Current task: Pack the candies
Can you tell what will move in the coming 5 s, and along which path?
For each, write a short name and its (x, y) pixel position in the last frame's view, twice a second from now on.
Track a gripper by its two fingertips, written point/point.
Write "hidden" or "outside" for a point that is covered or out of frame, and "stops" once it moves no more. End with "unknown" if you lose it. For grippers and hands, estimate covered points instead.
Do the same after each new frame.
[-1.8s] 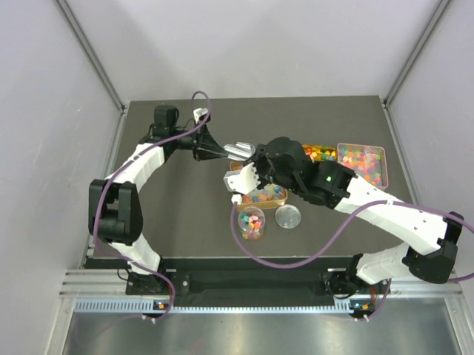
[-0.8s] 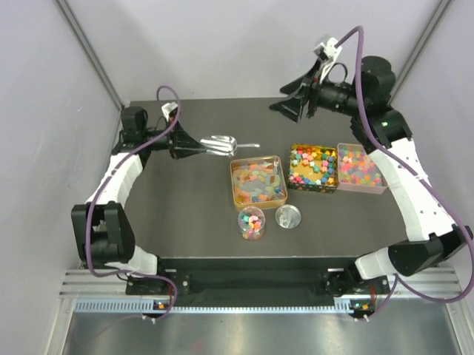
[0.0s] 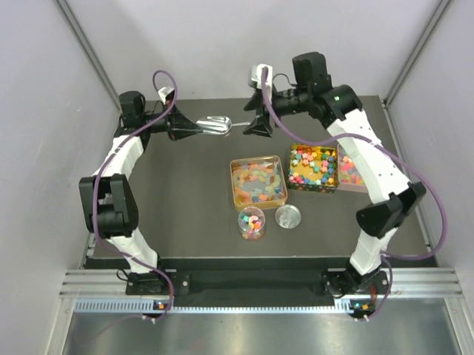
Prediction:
metal scoop: (218, 126) (219, 125) (219, 125) (219, 125) (219, 126) (219, 126) (220, 125) (244, 146) (256, 177) (256, 183) (253, 183)
robot's left gripper: (202, 128)/(202, 128) (200, 120)/(200, 120) (202, 122)/(202, 122) (203, 126)/(203, 126) (203, 127)/(203, 127) (203, 127)/(203, 127) (205, 128)/(205, 128) (195, 123)/(197, 116) (183, 127)/(189, 124) (202, 163)/(207, 160) (221, 187)/(225, 184)
robot's right gripper: (242, 131)/(243, 110) (243, 140)/(243, 118) (238, 132)/(239, 114) (236, 135)/(236, 121) (238, 138)/(238, 127) (236, 137)/(237, 128) (237, 129)/(237, 128) (258, 137)/(258, 136) (283, 150)/(282, 149) (282, 143)/(281, 142) (273, 148)/(272, 147)

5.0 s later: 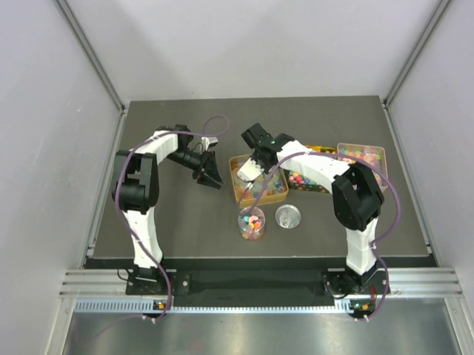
metal scoop: (253, 183) (250, 180) (254, 180) (256, 178) (257, 180) (257, 182) (259, 185) (261, 185) (267, 182) (274, 180) (264, 191)
gold tray of pastel gummies: (258, 180) (258, 180) (258, 180) (260, 180) (264, 185) (267, 188) stops
round silver lid: (288, 216) (288, 216) (288, 216) (288, 216) (289, 218) (290, 222) (291, 226) stops
robot's left gripper: (221, 187)/(225, 184) (229, 191)/(232, 188) (231, 189)/(234, 187) (232, 188)/(234, 186) (234, 187)/(236, 185) (239, 185)/(241, 183) (240, 184)/(242, 182) (240, 184)/(242, 182) (233, 183)/(236, 181) (219, 178)/(222, 176) (206, 171)/(211, 171)
robot's right gripper: (273, 148)/(272, 147) (269, 152)/(269, 151) (269, 158)/(268, 157) (270, 156)/(269, 156) (273, 160)/(272, 160) (264, 165)/(264, 165) (268, 170)/(267, 169) (269, 172)/(268, 171) (272, 175)/(271, 174) (284, 170)/(283, 170) (279, 160)/(278, 159)

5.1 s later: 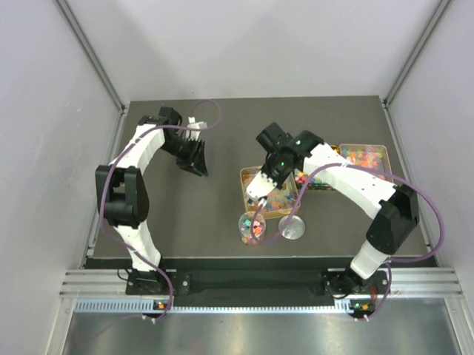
metal scoop: (262, 194) (256, 211) (254, 217) (258, 204) (269, 182) (309, 157) (318, 136) (267, 124) (255, 133) (271, 148) (274, 179)
robot's left gripper: (203, 175)/(208, 175) (197, 175)/(202, 176) (195, 175)/(201, 176) (193, 177)/(200, 178) (201, 176)/(207, 177) (211, 165)/(217, 166) (225, 143)/(231, 143) (263, 123)/(263, 123) (274, 133)/(274, 133) (273, 135)/(273, 135) (276, 137)/(276, 137)
robot's right gripper: (275, 168)/(274, 167) (276, 186)/(275, 185) (282, 184)/(281, 183) (288, 176)/(288, 175) (311, 158)/(310, 157) (363, 129)/(363, 128) (377, 118)/(377, 117) (313, 125)/(313, 123) (294, 132)/(294, 130) (289, 130)/(289, 129) (262, 121)/(262, 121)

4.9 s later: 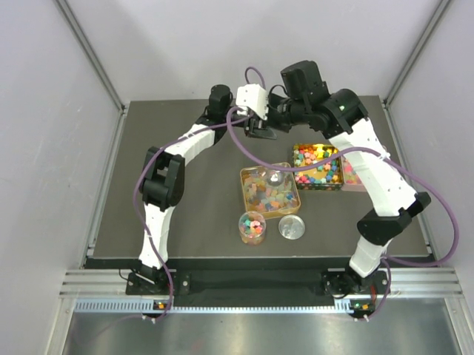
metal scoop: (274, 177) (276, 191) (276, 197) (276, 197) (276, 193) (276, 185) (283, 135) (278, 137) (281, 134) (275, 132) (273, 131)
robot's left gripper: (276, 137)/(276, 137) (270, 136)/(270, 135) (213, 149)/(221, 149) (189, 145)/(199, 145) (186, 145)/(196, 144) (186, 145)/(196, 145) (199, 141)/(210, 139) (239, 116)/(246, 115) (239, 116)/(248, 116) (260, 123)/(269, 120) (266, 122)/(272, 120)
robot's right gripper: (262, 120)/(262, 120) (278, 156)/(279, 145) (280, 180)/(279, 168) (275, 187)/(271, 178) (275, 188)/(272, 182) (275, 189)/(275, 189) (290, 127)/(290, 127) (284, 132)/(284, 131) (290, 132)/(290, 132) (280, 132)/(280, 132) (280, 125)/(280, 125)

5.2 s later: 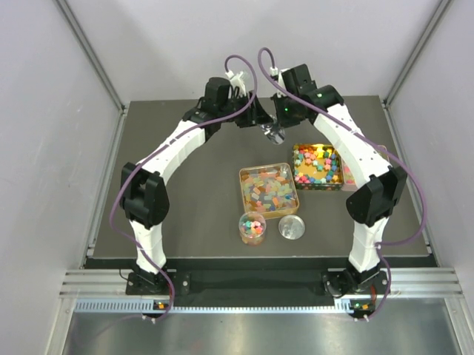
metal scoop: (273, 130) (273, 122) (272, 122) (275, 125) (280, 133) (280, 147) (278, 156) (274, 154) (273, 155) (274, 155) (276, 159)
robot's left gripper: (265, 122)/(272, 120) (256, 123)/(264, 122) (255, 129)/(263, 127) (255, 129)/(263, 128) (223, 108)/(231, 121) (236, 127)/(236, 144) (250, 137)/(248, 153) (252, 145)/(250, 161) (251, 148)/(250, 160) (251, 150)/(250, 160) (254, 153)/(253, 161)
robot's right gripper: (279, 124)/(279, 124) (282, 120)/(282, 120) (280, 120)/(280, 120) (281, 119)/(281, 119) (292, 126)/(292, 126) (280, 144)/(280, 144) (279, 149)/(279, 149) (275, 145)/(275, 145) (272, 147)/(272, 146) (274, 147)/(274, 147) (276, 151)/(276, 151)

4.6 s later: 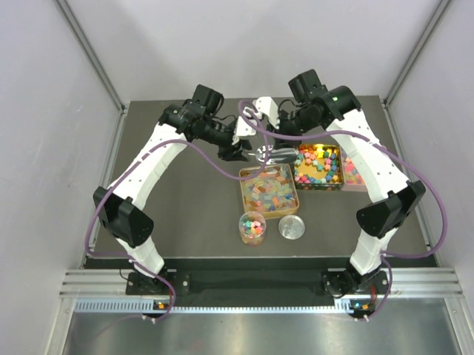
metal scoop: (274, 155) (276, 160) (277, 157) (276, 156) (276, 157) (274, 156) (272, 157) (264, 159) (257, 165) (252, 174) (253, 173)
robot's left gripper: (252, 151)/(250, 161) (254, 150)/(253, 164) (248, 150)/(248, 166) (251, 152)/(251, 166) (253, 154)/(253, 162) (253, 155)/(253, 160) (255, 157)/(255, 158) (243, 165)/(243, 166) (239, 168)/(238, 169) (234, 165)/(234, 167) (240, 151)/(240, 152)
robot's right gripper: (274, 147)/(274, 147) (277, 153)/(277, 153) (277, 146)/(277, 146) (276, 147)/(276, 146) (275, 148)/(275, 147) (274, 147)/(274, 147) (275, 147)/(275, 145) (305, 139)/(314, 123) (317, 159)/(325, 145) (319, 185)/(326, 171) (321, 198)/(328, 184)

